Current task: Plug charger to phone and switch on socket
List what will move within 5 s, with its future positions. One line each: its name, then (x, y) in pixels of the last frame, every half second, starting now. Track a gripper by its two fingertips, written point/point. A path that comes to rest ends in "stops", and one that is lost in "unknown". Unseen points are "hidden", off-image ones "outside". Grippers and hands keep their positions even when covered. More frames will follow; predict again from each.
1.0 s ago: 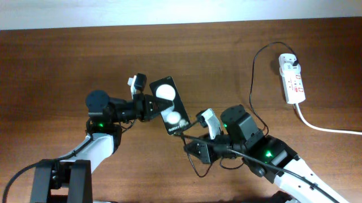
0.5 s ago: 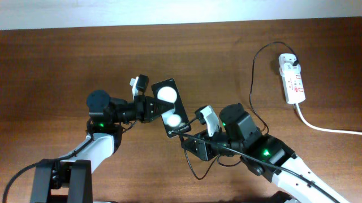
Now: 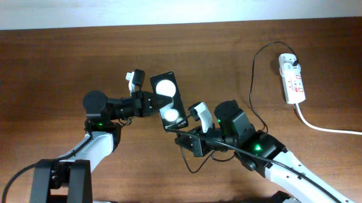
black smartphone: (169, 101) (191, 101) (191, 107) (184, 113) stops
robot's left gripper: (171, 101)/(171, 101) (200, 95)/(200, 95) (189, 110)/(190, 110) (180, 111)/(198, 105) (160, 109)/(182, 104) (97, 107)/(128, 102) (61, 191)/(101, 185) (58, 202)/(100, 197) (58, 202)/(99, 197) (58, 202)/(99, 197) outside
robot's right gripper: (177, 139)/(177, 139) (259, 169)/(281, 156) (261, 167)/(286, 158) (261, 168)/(287, 158) (260, 168)/(288, 158) (241, 149)/(269, 150) (279, 127)/(285, 131) (321, 81)/(321, 81) (305, 73)/(305, 73) (288, 81)/(288, 81) outside

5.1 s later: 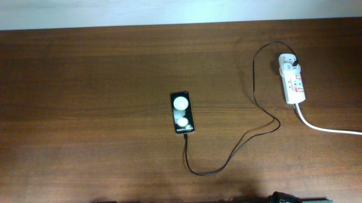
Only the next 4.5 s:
robot's left gripper: outside outside (73, 137)/(109, 134) (92, 130)/(122, 128) stops
robot's right gripper: outside outside outside outside outside outside (261, 120)/(285, 114) (251, 123)/(272, 122) (243, 127)/(271, 120) (253, 123)/(283, 120)

